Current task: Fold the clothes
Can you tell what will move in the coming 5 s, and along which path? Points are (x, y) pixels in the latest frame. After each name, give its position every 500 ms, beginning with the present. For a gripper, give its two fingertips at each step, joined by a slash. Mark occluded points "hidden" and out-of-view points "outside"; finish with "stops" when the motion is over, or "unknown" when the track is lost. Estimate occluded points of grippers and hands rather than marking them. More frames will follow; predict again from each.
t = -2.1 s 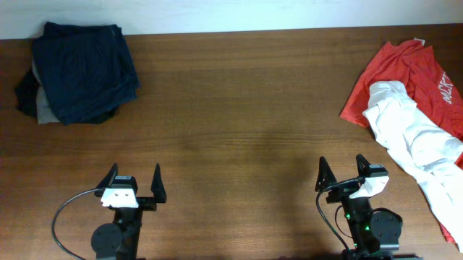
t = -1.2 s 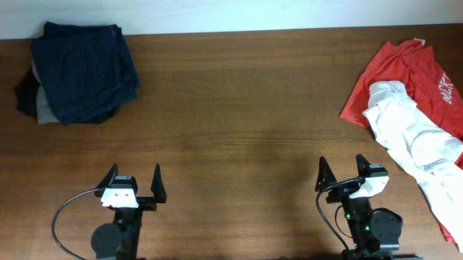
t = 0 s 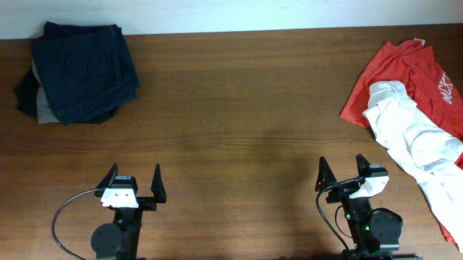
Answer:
white T-shirt: (423, 148) (423, 148) (423, 148) (421, 138) (419, 126) (366, 120) (237, 131) (231, 134) (231, 134) (265, 142) (292, 147)
robot's left gripper: (117, 165)/(156, 165) (117, 165)/(156, 165) (117, 165)/(156, 165) (117, 165)/(156, 165) (117, 165)/(156, 165) (117, 165)/(156, 165) (117, 165)/(156, 165) (117, 165)/(156, 165) (117, 165)/(156, 165) (117, 165)/(156, 165) (158, 151)/(191, 177)
robot's right gripper: (323, 157)/(357, 155) (311, 163)/(339, 157) (327, 129)/(356, 129) (375, 94)/(409, 106) (388, 111)/(389, 111) (436, 76)/(436, 77) (188, 118)/(221, 106) (319, 143)/(353, 153) (315, 158)/(329, 164) (362, 123)/(362, 123) (362, 122)/(362, 122)

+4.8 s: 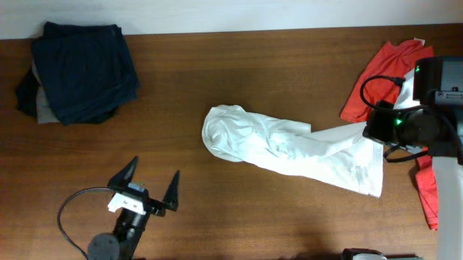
white T-shirt: (293, 148) (291, 147) (286, 146) (279, 150) (273, 158) (270, 162) (270, 162) (269, 163) (267, 165) (265, 167) (263, 169)
robot's left gripper: (139, 158)/(177, 172) (188, 116)/(217, 139) (210, 127)/(228, 137) (149, 132)/(185, 140) (203, 132)/(232, 141) (220, 144)/(220, 144) (219, 144)/(235, 147) (221, 146)/(227, 148) (191, 150)/(191, 150) (182, 140)/(212, 144) (178, 174)/(186, 176)
robot's right gripper: (371, 127)/(371, 127) (360, 121)/(361, 122) (358, 121)/(359, 121) (358, 122)/(358, 122) (354, 117)/(354, 118) (354, 119)/(354, 119) (355, 121)/(355, 121) (357, 121)/(357, 121) (360, 121)/(361, 122) stops

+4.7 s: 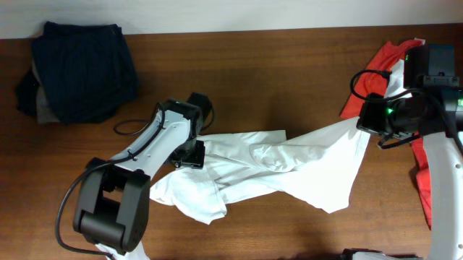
white T-shirt: (264, 168) (262, 170) (261, 173) (255, 162) (247, 144) (236, 129) (228, 132) (228, 132) (228, 132) (229, 132) (236, 131)
robot's left gripper: (168, 162)/(192, 165) (182, 180)/(182, 180) (168, 216)/(206, 226) (179, 172)/(195, 174) (143, 136)/(143, 136) (130, 105)/(165, 100) (132, 154)/(170, 150) (166, 169)/(186, 170) (167, 174)/(167, 174) (166, 175)/(166, 175) (111, 143)/(111, 143)
robot's right gripper: (363, 121)/(363, 121) (363, 121)/(363, 121) (363, 120)/(363, 120) (363, 120)/(363, 120) (375, 100)/(375, 100) (333, 69)/(367, 82) (319, 113)/(360, 121) (309, 131)/(346, 139) (291, 172)/(322, 181) (304, 179)/(304, 179) (389, 95)/(389, 95)

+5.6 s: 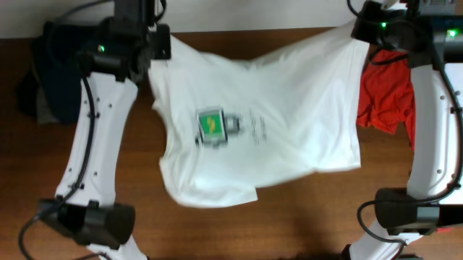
white T-shirt: (257, 117) (255, 54) (237, 111) (232, 133) (231, 137) (230, 141) (229, 143) (229, 143) (236, 144) (241, 140) (242, 132)
robot's left gripper: (151, 36)/(151, 36) (136, 51)/(136, 51) (134, 124)/(134, 124) (114, 186)/(158, 178) (129, 196)/(164, 190) (152, 224)/(179, 212) (167, 226)/(167, 226) (167, 226)/(167, 226) (167, 231)/(167, 231) (161, 207)/(161, 207) (163, 154)/(163, 154)
robot's right gripper: (366, 20)/(366, 20) (378, 51)/(378, 51) (366, 130)/(366, 130) (344, 149)/(384, 159) (325, 165)/(359, 177) (321, 168)/(354, 181) (316, 177)/(346, 194) (337, 196)/(350, 209) (343, 201)/(343, 202) (382, 188)/(382, 188) (372, 157)/(372, 158)

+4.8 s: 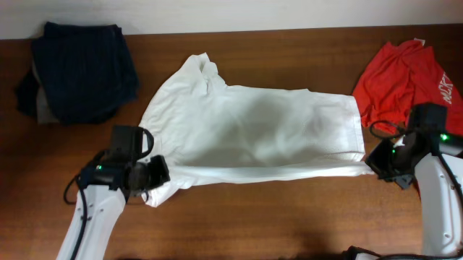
white T-shirt: (242, 132) (242, 133) (238, 135) (227, 139) (216, 144) stops
robot's left gripper: (161, 176)/(161, 176) (153, 148)/(180, 137) (172, 171)/(175, 170) (145, 183)/(145, 183) (132, 183)/(162, 164) (148, 174)/(161, 165) (157, 151)/(157, 151) (174, 135)/(183, 131) (142, 157)/(149, 155) (117, 146)/(128, 142) (141, 160)/(151, 157)
robot's right gripper: (375, 169)/(375, 169) (351, 138)/(377, 156) (329, 158)/(334, 160) (331, 175)/(331, 175) (323, 154)/(355, 168) (323, 154)/(355, 168) (323, 154)/(355, 168) (323, 154)/(355, 168) (323, 155)/(355, 169) (320, 155)/(346, 166) (318, 163)/(321, 164)

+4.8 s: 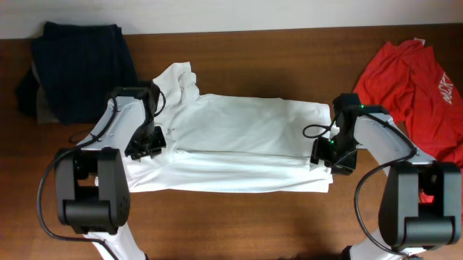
white T-shirt: (217, 141) (217, 141) (217, 141) (219, 149) (219, 152) (219, 152) (220, 149) (221, 147) (224, 157) (227, 170) (230, 173)
robot's left gripper: (140, 159)/(150, 156) (141, 158)/(151, 155) (157, 160)/(157, 160) (164, 190)/(164, 190) (154, 114)/(181, 111) (162, 78)/(191, 84) (171, 85)/(172, 85) (171, 85)/(171, 85) (161, 97)/(161, 97) (152, 151)/(152, 151) (158, 155)/(176, 155)
robot's right gripper: (311, 165)/(331, 172) (323, 151)/(337, 157) (309, 161)/(309, 162) (307, 185)/(307, 185) (317, 172)/(352, 184) (313, 178)/(348, 187) (316, 116)/(351, 123) (306, 113)/(330, 117) (336, 119)/(337, 119) (345, 155)/(345, 155) (323, 150)/(358, 157)

